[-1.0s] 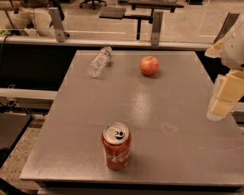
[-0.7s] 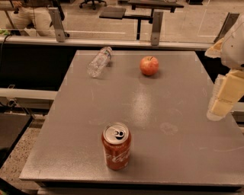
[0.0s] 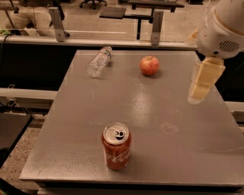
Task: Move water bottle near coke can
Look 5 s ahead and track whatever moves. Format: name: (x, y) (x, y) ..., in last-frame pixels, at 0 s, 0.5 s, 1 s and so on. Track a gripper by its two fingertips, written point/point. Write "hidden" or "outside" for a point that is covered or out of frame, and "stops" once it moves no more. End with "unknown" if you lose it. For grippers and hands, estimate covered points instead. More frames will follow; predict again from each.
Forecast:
robot gripper with yellow fingers: (194, 102)/(186, 41) (176, 90)/(164, 35) (159, 79)/(141, 29) (143, 70)/(120, 26) (133, 68)/(104, 29) (126, 68)/(92, 34) (124, 70)/(86, 42) (122, 70)/(81, 49) (120, 67)/(77, 53) (115, 67)/(84, 60) (111, 68)/(93, 63)

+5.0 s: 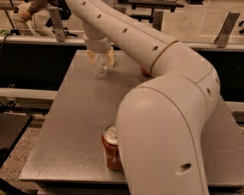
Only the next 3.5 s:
clear plastic water bottle: (102, 62) (108, 59) (116, 60) (121, 75) (127, 89) (128, 100) (127, 110) (127, 111)
robot gripper with yellow fingers: (111, 68)/(93, 63) (116, 68)/(99, 62) (124, 71)/(106, 65) (129, 86)/(110, 79) (135, 102)/(114, 94) (137, 114)/(114, 105) (137, 121)/(114, 113) (138, 125)/(113, 115)

